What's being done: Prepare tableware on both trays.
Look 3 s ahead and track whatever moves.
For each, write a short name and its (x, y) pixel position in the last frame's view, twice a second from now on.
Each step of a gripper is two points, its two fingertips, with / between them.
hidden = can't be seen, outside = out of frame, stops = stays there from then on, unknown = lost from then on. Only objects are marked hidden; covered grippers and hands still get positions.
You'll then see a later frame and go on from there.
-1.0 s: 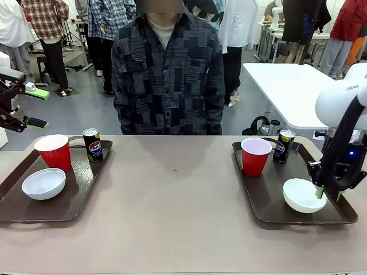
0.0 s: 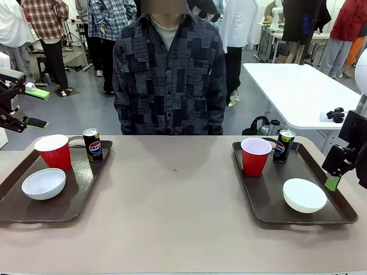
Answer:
robot's right gripper: (364, 187)/(331, 188) (364, 188)/(331, 189) (364, 188)/(331, 188) (364, 188)/(331, 189) outside/(354, 126) outside outside

